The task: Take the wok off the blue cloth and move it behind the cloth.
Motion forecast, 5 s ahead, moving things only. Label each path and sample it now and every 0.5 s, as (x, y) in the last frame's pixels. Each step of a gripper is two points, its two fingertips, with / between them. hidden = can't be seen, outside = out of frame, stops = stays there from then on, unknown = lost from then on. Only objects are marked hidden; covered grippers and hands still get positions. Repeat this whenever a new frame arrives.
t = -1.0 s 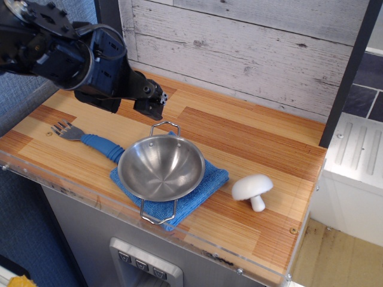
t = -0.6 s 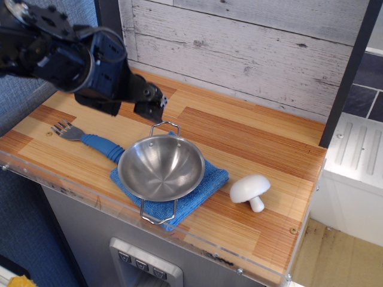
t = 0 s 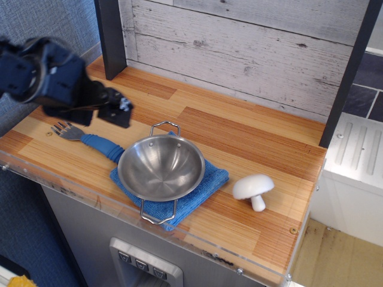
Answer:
steel wok: (161, 168) (161, 168) (161, 168) (167, 168) (165, 161) (159, 151) (166, 123) (209, 92) (251, 98) (263, 115) (269, 125)
black robot gripper: (125, 127)/(87, 125) (130, 148)/(95, 147) (148, 168)/(111, 167) (151, 178)/(127, 174) (143, 168)/(128, 165) (135, 156)/(125, 154) (138, 132)/(130, 129) (180, 105)/(172, 104) (221, 110)/(215, 110) (236, 123)/(229, 124) (244, 128)/(231, 129)

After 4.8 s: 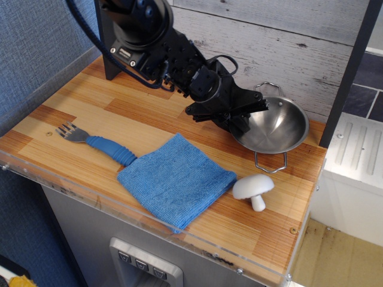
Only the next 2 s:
black robot gripper: (245, 131)/(237, 132) (243, 123)/(221, 123) (241, 116)/(206, 115) (239, 90)/(195, 88) (238, 53)/(189, 48)

